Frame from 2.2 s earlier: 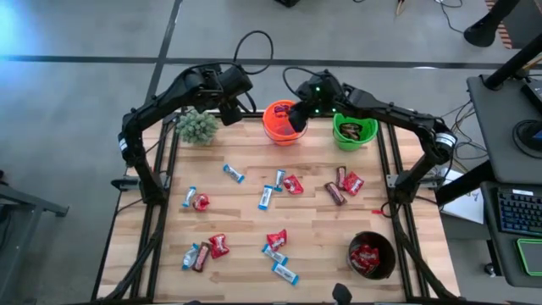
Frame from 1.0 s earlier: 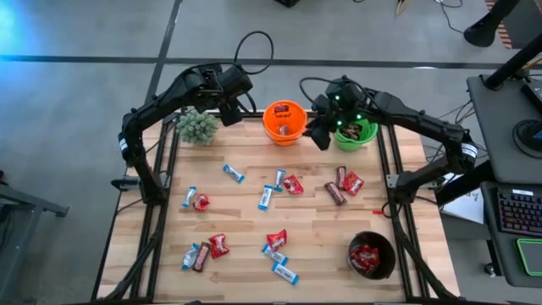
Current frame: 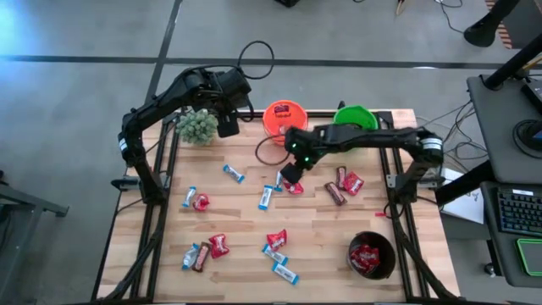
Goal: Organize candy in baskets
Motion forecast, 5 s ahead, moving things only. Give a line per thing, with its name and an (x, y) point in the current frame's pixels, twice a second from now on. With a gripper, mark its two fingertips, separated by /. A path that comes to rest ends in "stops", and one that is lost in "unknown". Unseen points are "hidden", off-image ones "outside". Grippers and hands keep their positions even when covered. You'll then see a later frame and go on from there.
robot's left gripper: (229, 104)/(232, 115) (229, 104)/(231, 115) (228, 104)/(230, 115) (228, 104)/(230, 115) (228, 104)/(230, 115) (228, 104)/(230, 115) (227, 102)/(229, 113) (222, 95)/(225, 106) (222, 95)/(225, 107) (222, 96)/(225, 107) (222, 91)/(226, 102)
robot's right gripper: (288, 174)/(294, 168) (287, 181)/(294, 175) (289, 185)/(296, 179) (291, 186)/(297, 181) (298, 183)/(298, 183) (311, 175)/(311, 175) (322, 182)/(322, 182) (338, 208)/(338, 208) (359, 240)/(359, 239) (381, 249)/(381, 249) (381, 249)/(382, 249)

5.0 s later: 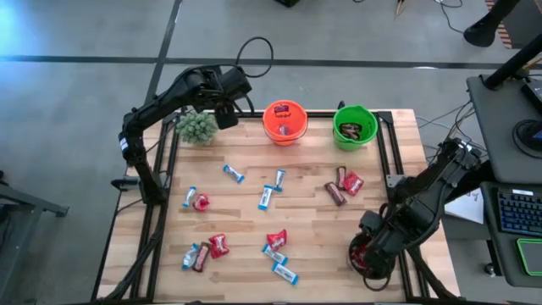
robot's left gripper: (222, 91)/(226, 102) (225, 98)/(229, 109) (233, 110)/(239, 123) (246, 136)/(250, 146) (253, 171)/(253, 183) (266, 192)/(265, 206) (273, 205)/(272, 218) (272, 214)/(273, 226) (279, 226)/(280, 239) (277, 230)/(279, 241) (278, 236)/(280, 247)
robot's right gripper: (381, 249)/(382, 249) (380, 252)/(383, 246) (379, 253)/(384, 245) (377, 250)/(381, 242) (374, 248)/(378, 239) (367, 235)/(372, 227) (365, 223)/(371, 215) (366, 216)/(371, 209) stops

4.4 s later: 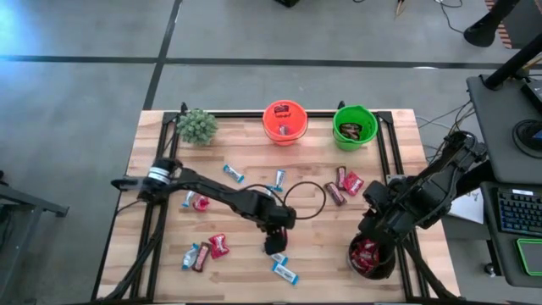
robot's left gripper: (277, 229)/(280, 240) (277, 235)/(278, 246) (278, 235)/(280, 247) (277, 234)/(279, 246) (278, 235)/(279, 246) (278, 241)/(279, 252) (277, 242)/(277, 243) (277, 238)/(277, 238) (276, 213)/(276, 213) (278, 194)/(278, 194) (272, 177)/(272, 177)
robot's right gripper: (365, 215)/(370, 207) (365, 215)/(370, 207) (364, 215)/(370, 208) (364, 215)/(370, 208) (364, 215)/(369, 208) (364, 215)/(369, 208) (363, 216)/(369, 209) (363, 217)/(368, 210) (363, 218)/(368, 210) (355, 213)/(359, 206) (339, 192)/(344, 185)

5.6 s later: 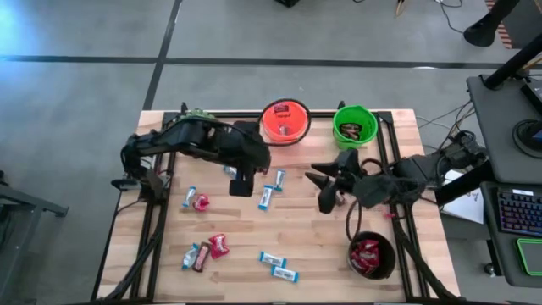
red candy packet: (263, 167) (268, 160) (277, 157) (278, 153) (277, 151) (276, 149) (277, 150) (279, 151) (282, 151) (297, 164) (327, 191)
robot's left gripper: (263, 165)/(263, 165) (265, 161)/(265, 161) (275, 156)/(275, 156) (276, 154)/(276, 154) (275, 148)/(275, 148) (275, 142)/(274, 145) (274, 143)/(274, 144) (275, 143)/(274, 149) (272, 139)/(271, 151) (262, 134)/(261, 146) (257, 135)/(254, 147)
robot's right gripper: (307, 173)/(311, 166) (290, 161)/(296, 153) (278, 159)/(284, 152) (274, 154)/(278, 150) (276, 151)/(276, 150) (275, 149)/(275, 148) (277, 150)/(277, 149) (277, 150)/(278, 149) (282, 148)/(282, 148) (297, 163)/(298, 163) (325, 195)/(325, 195)

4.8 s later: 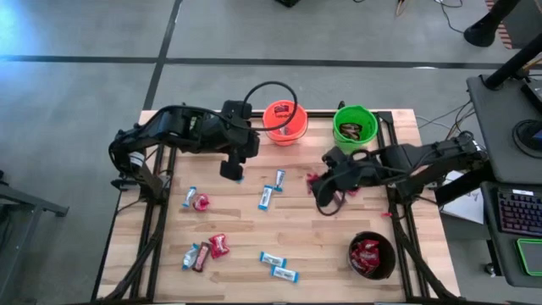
red candy packet: (314, 183) hidden hidden hidden (366, 258) (365, 257) stops
robot's left gripper: (258, 135)/(256, 146) (252, 122)/(251, 134) (248, 110)/(248, 121) (241, 101)/(242, 111) (242, 103)/(243, 109) (245, 108)/(245, 114) (241, 99)/(241, 111) (232, 98)/(237, 110) (240, 133)/(243, 144) (233, 162)/(237, 171) (227, 189)/(234, 197)
robot's right gripper: (313, 182)/(313, 181) (339, 211)/(339, 211) (339, 212)/(339, 211) (356, 238)/(356, 238) (369, 248)/(369, 248) (372, 255)/(377, 251) (352, 234)/(360, 227) (345, 203)/(352, 194) (343, 194)/(348, 184) stops

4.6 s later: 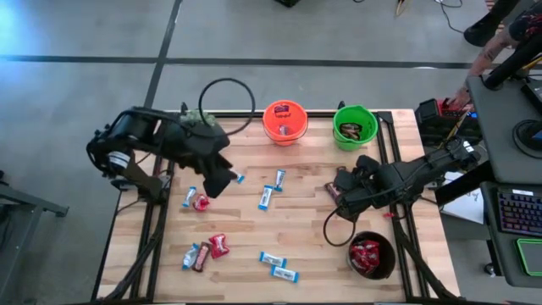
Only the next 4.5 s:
robot's left gripper: (232, 167)/(236, 176) (226, 194)/(233, 201) (223, 203)/(231, 208) (214, 210)/(224, 214) (219, 226)/(228, 229) (212, 242)/(222, 244) (216, 243)/(225, 244) (215, 243)/(224, 245) (215, 247)/(225, 249) (219, 254)/(227, 256)

